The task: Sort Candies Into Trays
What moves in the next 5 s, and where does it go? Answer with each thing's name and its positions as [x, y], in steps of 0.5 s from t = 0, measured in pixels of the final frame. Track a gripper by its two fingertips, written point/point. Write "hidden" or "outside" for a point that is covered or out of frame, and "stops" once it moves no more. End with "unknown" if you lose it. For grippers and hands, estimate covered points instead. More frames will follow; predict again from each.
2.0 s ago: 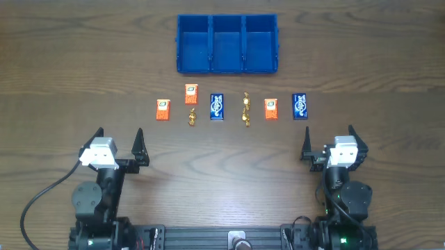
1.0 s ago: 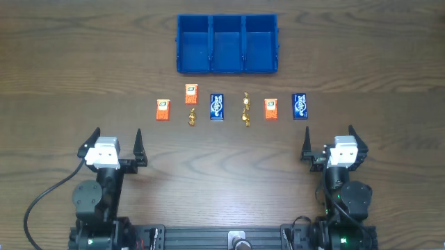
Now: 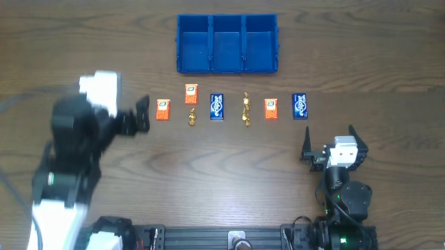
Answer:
orange Tic Tac box: [163, 110] [163, 110] [163, 110] [163, 110] [163, 100] hidden [197, 56] hidden hidden hidden hidden
robot's left gripper: [114, 81]/[154, 89] [146, 93]/[176, 95] [154, 103]/[183, 106] [159, 106]/[177, 107] [165, 94]/[175, 94] [191, 16]/[202, 17] [188, 27]/[212, 28] [175, 27]/[212, 27] [183, 86]/[213, 87] [184, 93]/[210, 93] [185, 93]/[207, 92]

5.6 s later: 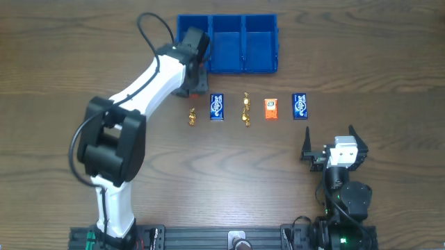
orange Tic Tac box: [194, 88] hidden hidden [193, 53] stops
robot's left gripper: [194, 83]/[203, 82] [191, 8]/[202, 8] [193, 26]/[203, 26] [186, 27]/[217, 27] [266, 90]/[299, 91] [266, 107]/[293, 107] [270, 108]/[286, 108] [274, 103]/[284, 103] [182, 10]/[194, 8] [192, 38]/[202, 38] [194, 34]/[205, 34]

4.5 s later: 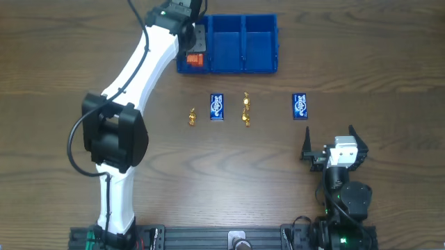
robot's left gripper: [192, 38]/[202, 38] [194, 34]/[205, 34] [182, 29]/[213, 31] [114, 23]/[160, 27] [107, 117]/[147, 125] [116, 123]/[153, 130] stops
robot's right gripper: [309, 128]/[348, 125] [309, 128]/[348, 125] [309, 128]/[348, 125] [309, 128]/[348, 125] [309, 128]/[349, 125] [309, 128]/[349, 125] [309, 127]/[349, 125] [306, 79]/[344, 76] [286, 105]/[316, 106] [287, 103]/[318, 102] [291, 104]/[310, 104]

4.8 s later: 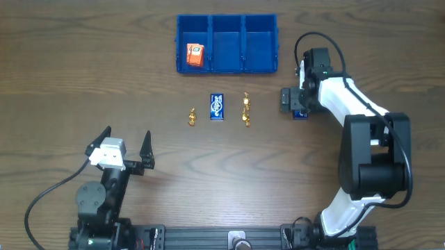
blue Eclipse mint tin: [300, 106] [300, 106] hidden hidden hidden hidden [233, 55] [233, 55] hidden [233, 55] [233, 55]
blue Eclipse mint tin: [217, 107] [217, 107] [217, 107] [217, 107] [217, 107] [217, 107] [217, 107] [218, 108] hidden hidden [226, 43]
robot's right gripper: [286, 104]/[316, 104] [296, 103]/[305, 103] [264, 42]/[275, 41] [221, 31]/[231, 31] [222, 34]/[232, 33] [212, 34]/[244, 33] [201, 91]/[234, 89] [212, 108]/[228, 108] [216, 93]/[225, 93] [229, 25]/[239, 25] [227, 34]/[237, 34]

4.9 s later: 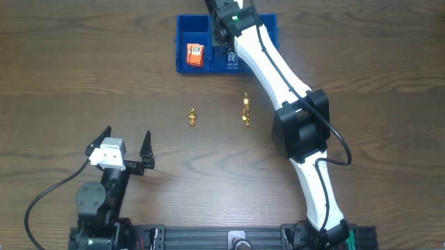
gold-wrapped candy: [192, 117] [192, 117] [192, 117] [192, 117] [192, 117] [194, 117] [249, 52] [264, 46] hidden hidden hidden
robot's right gripper: [227, 34]/[237, 34] [218, 40]/[249, 38] [176, 100]/[208, 93] [181, 120]/[210, 116] [186, 117]/[207, 117] [195, 116]/[198, 116] [269, 9]/[274, 10] [263, 38]/[268, 38] [251, 44]/[284, 45] [234, 123]/[266, 121] [231, 119]/[261, 118]

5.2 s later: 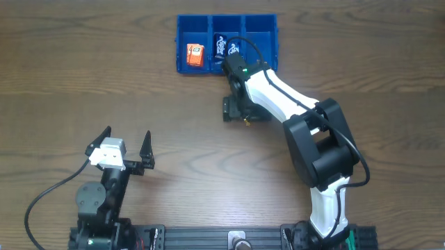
gold-wrapped candy: [245, 117] [245, 110] hidden hidden hidden hidden hidden hidden hidden hidden [259, 58]
robot's right gripper: [232, 118]/[259, 118] [245, 117]/[247, 117] [260, 22]/[263, 23] [250, 38]/[282, 38] [234, 65]/[270, 62] [233, 104]/[263, 102] [236, 102]/[256, 101] [239, 101]/[253, 100] [245, 101]/[247, 101] [253, 52]/[257, 52] [264, 39]/[267, 39]

